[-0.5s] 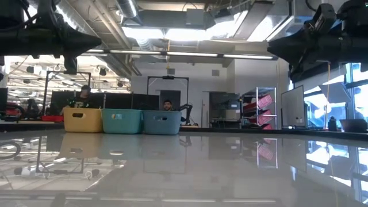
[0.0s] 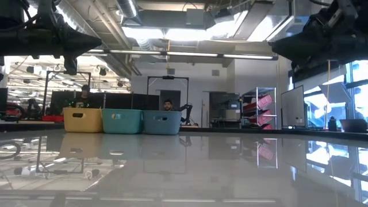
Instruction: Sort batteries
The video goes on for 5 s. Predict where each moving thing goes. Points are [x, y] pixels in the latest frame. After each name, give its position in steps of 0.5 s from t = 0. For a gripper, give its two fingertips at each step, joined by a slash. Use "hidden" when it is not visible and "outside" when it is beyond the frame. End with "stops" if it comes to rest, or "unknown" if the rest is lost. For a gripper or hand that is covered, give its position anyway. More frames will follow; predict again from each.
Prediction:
robot's left gripper: [102, 44]/[102, 44] [102, 45]/[102, 45] [102, 48]/[102, 48] [102, 60]/[102, 60] stops
robot's right gripper: [274, 44]/[271, 49] [283, 50]/[280, 55] [289, 68]/[286, 72] [292, 80]/[289, 83] stops

